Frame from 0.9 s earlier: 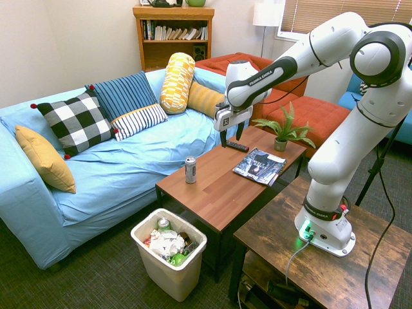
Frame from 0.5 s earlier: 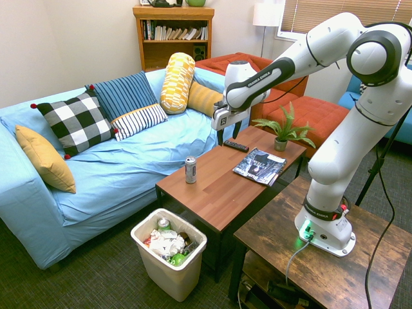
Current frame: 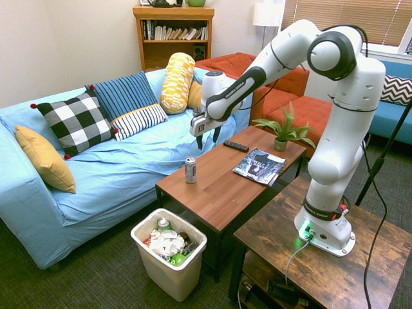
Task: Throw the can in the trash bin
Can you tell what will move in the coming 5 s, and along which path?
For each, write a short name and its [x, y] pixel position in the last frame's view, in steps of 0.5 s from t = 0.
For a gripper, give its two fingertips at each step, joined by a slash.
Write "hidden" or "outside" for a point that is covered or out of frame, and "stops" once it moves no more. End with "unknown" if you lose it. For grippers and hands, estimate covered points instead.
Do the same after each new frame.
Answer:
silver drink can: [191, 170] [191, 170] [191, 170] [191, 170] [190, 169] [190, 167] [189, 165] [182, 170] [174, 178] [169, 199] [166, 212]
robot gripper: [200, 149]/[214, 142] [191, 154]/[205, 147] [188, 159]/[202, 152] [187, 165]/[200, 157] [185, 168]/[198, 160] [185, 165]/[197, 158] [184, 162]/[195, 155] [177, 168]/[186, 160] [170, 176]/[179, 167] [164, 198]/[172, 188] [160, 210]/[170, 198]

